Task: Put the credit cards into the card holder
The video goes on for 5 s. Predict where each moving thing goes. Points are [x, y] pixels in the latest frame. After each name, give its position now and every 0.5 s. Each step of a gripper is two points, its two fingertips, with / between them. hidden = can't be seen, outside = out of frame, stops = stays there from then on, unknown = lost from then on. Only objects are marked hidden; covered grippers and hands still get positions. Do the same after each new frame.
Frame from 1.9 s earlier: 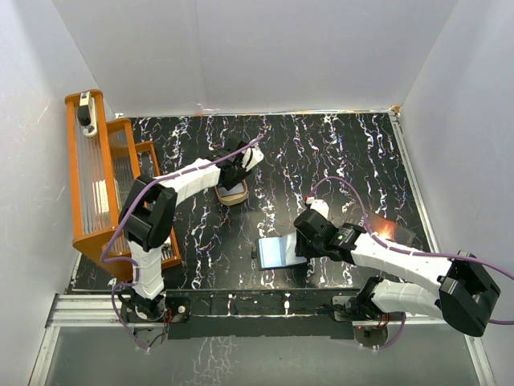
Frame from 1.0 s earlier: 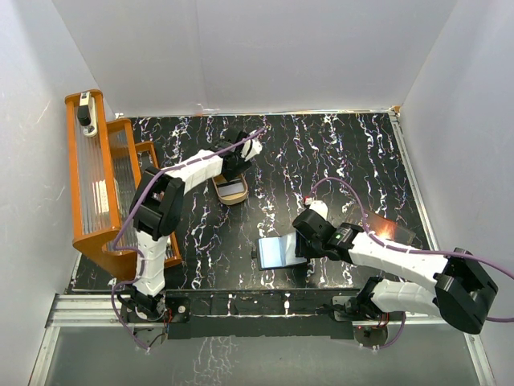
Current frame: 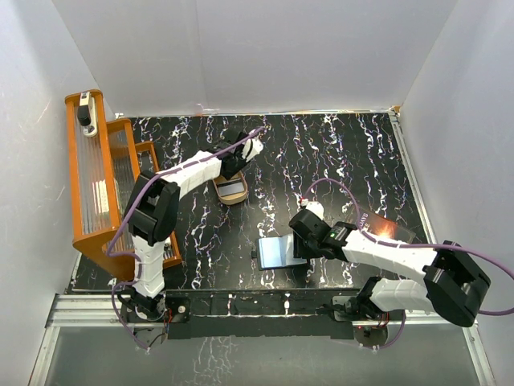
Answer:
tan oval card tray: [229, 183] [229, 183] [229, 183] [229, 183] [229, 183] [231, 181] [232, 181] [234, 181] [247, 185] [268, 195] [272, 199]
gold card with black stripe: [227, 178] [227, 177] [227, 176] [227, 175] [227, 175] [230, 174] [231, 174] [234, 174] [248, 178] [271, 189] [275, 193]
robot's left gripper: [221, 166]/[227, 172] [216, 162]/[224, 171] [207, 152]/[217, 161] [205, 166]/[217, 168] [205, 187]/[214, 187] [210, 195]/[215, 195] [210, 188]/[218, 188] [215, 188]/[221, 188] [229, 189]/[231, 190] [249, 194]/[255, 196] [243, 194]/[250, 194]
robot's right gripper: [295, 253]/[304, 252] [294, 252]/[304, 252] [294, 251]/[303, 251] [288, 245]/[299, 245] [287, 243]/[298, 243] [288, 243]/[299, 243] [289, 240]/[299, 240] [289, 236]/[300, 236] [288, 229]/[299, 229] [286, 208]/[300, 206] [278, 191]/[296, 184]

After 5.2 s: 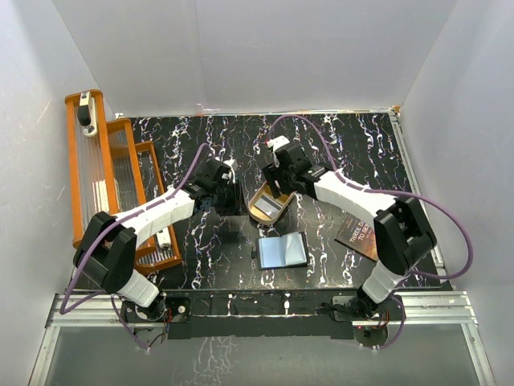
tan oval card tray: [272, 200] [273, 199] [275, 197] [277, 195] [278, 192] [279, 190] stops
gold card with black stripe: [275, 194] [277, 193] [278, 192] [280, 188] [281, 184] [283, 189] [284, 232] [286, 250] [285, 251] [284, 252] [281, 253]
robot's left gripper: [240, 213]/[247, 212] [245, 217]/[251, 215] [245, 219]/[252, 218] [243, 221]/[251, 219] [242, 230]/[252, 228] [252, 232]/[256, 231] [261, 242]/[263, 241] [254, 250]/[256, 250] stops
robot's right gripper: [275, 190]/[293, 180] [278, 191]/[294, 180] [283, 186]/[293, 179] [287, 183]/[291, 180] [285, 175]/[286, 174] [287, 186]/[288, 185] [288, 233]/[289, 233] [291, 250]/[292, 250] stops

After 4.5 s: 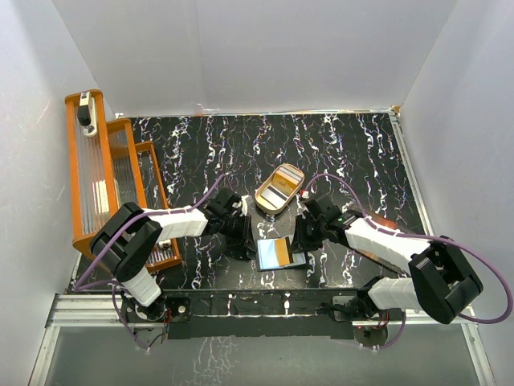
gold card with black stripe: [284, 252] [280, 253] [277, 254] [274, 254] stops
robot's left gripper: [253, 250]/[255, 250] [253, 250]/[256, 250] [254, 250]/[256, 250] [254, 250]/[256, 250] [247, 250]/[249, 250] [252, 243]/[259, 241] [254, 245]/[263, 242] [258, 246]/[267, 243] [260, 247]/[268, 244] [263, 247]/[269, 244] [265, 247]/[270, 245]
robot's right gripper: [290, 251]/[292, 251] [288, 251]/[291, 251] [283, 255]/[287, 255] [277, 255]/[281, 255] [276, 248]/[282, 248] [275, 248]/[279, 248] [278, 253]/[280, 253] stops

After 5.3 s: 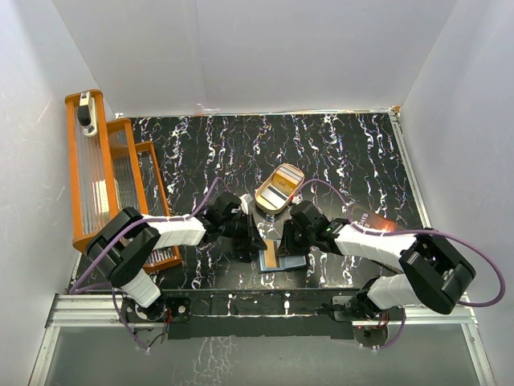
robot's left gripper: [266, 247]/[267, 247] [260, 246]/[262, 246] [255, 246]/[260, 246] [240, 233]/[255, 232] [226, 229]/[242, 228] [225, 229]/[242, 229] [226, 230]/[243, 229] [226, 231]/[243, 230] [227, 231]/[244, 230] [231, 233]/[247, 232] [241, 232]/[255, 228]
robot's right gripper: [277, 254]/[281, 254] [279, 243]/[285, 243] [277, 223]/[287, 223] [271, 188]/[285, 184] [278, 187]/[297, 176] [286, 184]/[303, 174] [287, 181]/[298, 174] [289, 179]/[297, 174] [291, 178]/[294, 176] [287, 177]/[289, 176] [284, 185]/[286, 185]

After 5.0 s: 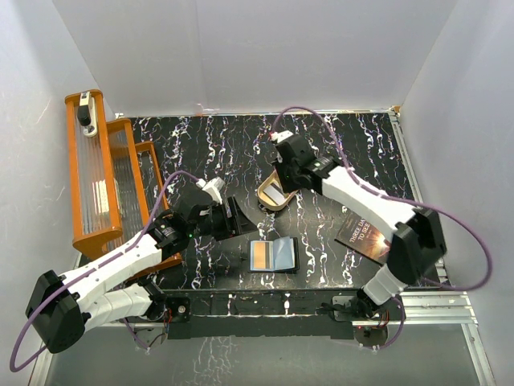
orange credit card: hidden [271, 202] [263, 207] [260, 213] [262, 223] [264, 237] [265, 247] [267, 251] [269, 252] stops
robot's left gripper: [243, 231]/[256, 227] [256, 219]/[266, 212] [260, 211]/[263, 208] [258, 212]/[259, 212] [258, 224]/[258, 224] [261, 237]/[262, 237] [262, 248]/[263, 247] [265, 252]/[266, 251] stops
robot's right gripper: [284, 186]/[285, 186] [276, 206]/[277, 205] [269, 210]/[270, 210] [272, 216]/[276, 216] [280, 222]/[289, 223] [287, 241]/[294, 241] [291, 251]/[297, 251] [295, 254]/[300, 255] stops

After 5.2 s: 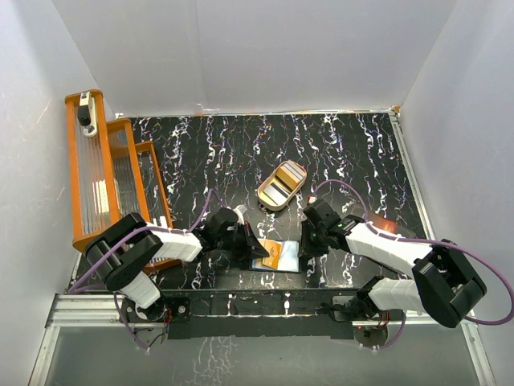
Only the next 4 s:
black card holder with blue sleeves: [276, 256] [276, 256] [277, 256] [277, 256] [277, 256] [277, 256] [277, 256] [272, 256] [264, 255]
gold card with black stripe: [264, 255] [264, 255] [265, 255] [265, 255] [265, 255] [265, 255] [265, 256] [259, 256] [252, 254]
robot's right gripper: [299, 254]/[302, 255] [301, 255]/[303, 255] [293, 244]/[297, 245] [297, 253]/[299, 254] [298, 254]/[300, 254] [298, 254]/[300, 254] [298, 254]/[300, 255] [297, 254]/[302, 255] [291, 255]/[295, 256]

